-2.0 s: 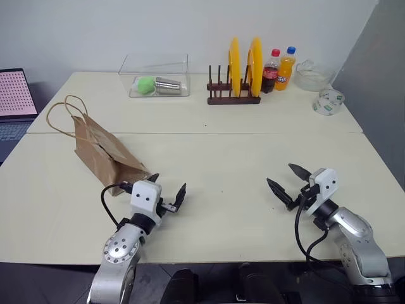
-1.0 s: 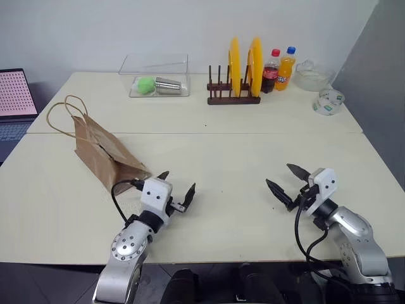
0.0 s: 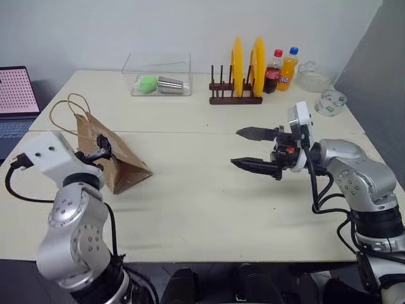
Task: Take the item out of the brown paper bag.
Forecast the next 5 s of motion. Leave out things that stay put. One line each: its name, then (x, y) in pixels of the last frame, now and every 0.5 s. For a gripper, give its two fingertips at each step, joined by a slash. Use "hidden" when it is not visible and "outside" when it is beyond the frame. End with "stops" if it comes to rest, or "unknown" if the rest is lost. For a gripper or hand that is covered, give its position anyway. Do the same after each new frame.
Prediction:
brown paper bag: (106, 151) (106, 151) (108, 149) (139, 142) (179, 134) (226, 132) (226, 139) (223, 137) (219, 136) (219, 136) (221, 142)
left gripper: (71, 145)/(101, 135) (82, 137)/(112, 134) (93, 139)/(101, 137) (130, 130)/(134, 130) (177, 118)/(177, 121) (222, 117)/(222, 119) (223, 123)/(224, 129) (214, 116)/(217, 136) (181, 124)/(192, 146) (170, 153)/(190, 167) (177, 160)/(195, 176)
right gripper: (230, 160)/(236, 132) (229, 167)/(232, 137) (234, 167)/(234, 136) (237, 177)/(239, 147) (237, 186)/(243, 156) (237, 177)/(256, 152) (238, 173)/(266, 154) (240, 167)/(267, 147) (240, 134)/(263, 111) (246, 87)/(249, 84) (239, 126)/(240, 123)

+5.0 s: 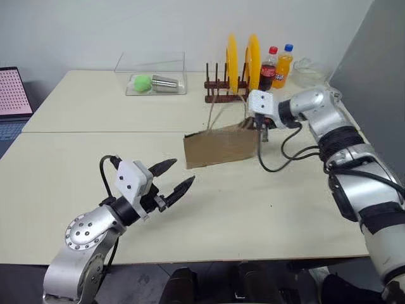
brown paper bag: (221, 142) (231, 178) (234, 181) (235, 180) (235, 180) (235, 180) (235, 179) (234, 177) (234, 175) (234, 168) (234, 168)
left gripper: (177, 160)/(195, 176) (183, 170)/(195, 193) (217, 185)/(218, 217) (240, 192)/(236, 224) (245, 199)/(241, 223) (239, 209)/(236, 228) (238, 212)/(233, 227) (241, 203)/(238, 213) (243, 194)/(242, 199) (244, 180)/(244, 183) (244, 180)/(244, 183)
right gripper: (239, 126)/(240, 123) (240, 158)/(241, 156) (256, 213)/(259, 192) (266, 240)/(273, 212) (268, 244)/(276, 215) (269, 247)/(275, 217) (268, 250)/(273, 220) (267, 252)/(272, 221) (267, 253)/(272, 222) (264, 248)/(269, 218) (263, 240)/(266, 214)

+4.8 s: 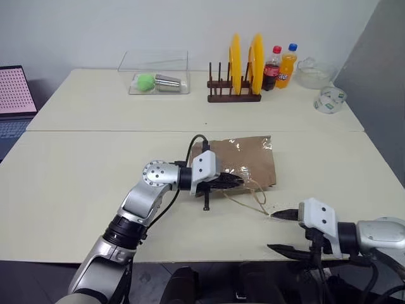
brown paper bag: (234, 168) (234, 168) (238, 163) (238, 159) (236, 157) (236, 157) (235, 158) (236, 160) (238, 162) (238, 157) (249, 143)
white jar with blue label: hidden hidden hidden (238, 161) (238, 161) (238, 161) (238, 161) (239, 162) (239, 165) (232, 155) (246, 109)
left gripper: (244, 180)/(244, 183) (244, 179)/(244, 183) (247, 159)/(247, 162) (247, 129)/(247, 132) (240, 96)/(240, 98) (240, 86)/(240, 88) (246, 93)/(246, 95) (247, 94)/(247, 97) (243, 94)/(243, 97) (234, 97)/(234, 99) (228, 100)/(228, 102)
right gripper: (267, 245)/(270, 215) (258, 231)/(260, 211) (251, 224)/(252, 215) (249, 221)/(249, 219) (250, 223)/(250, 221) (246, 213)/(248, 206) (236, 183)/(243, 165) (235, 175)/(240, 151) (237, 177)/(239, 154) (231, 170)/(235, 142) (240, 129)/(253, 97)

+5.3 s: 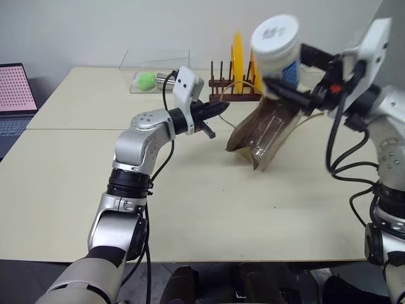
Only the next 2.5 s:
brown paper bag: (265, 129) (239, 123) (230, 125) stops
white jar with blue label: (277, 56) (306, 111) (300, 162) hidden hidden hidden
left gripper: (229, 102)/(229, 105) (228, 102)/(228, 105) (228, 102)/(228, 105) (216, 109)/(221, 114) (195, 121)/(208, 129) (175, 133)/(195, 145)
right gripper: (263, 80)/(286, 48) (295, 124)/(311, 105) (295, 176)/(306, 153) (282, 174)/(297, 149) (264, 159)/(285, 137) (247, 144)/(274, 125)

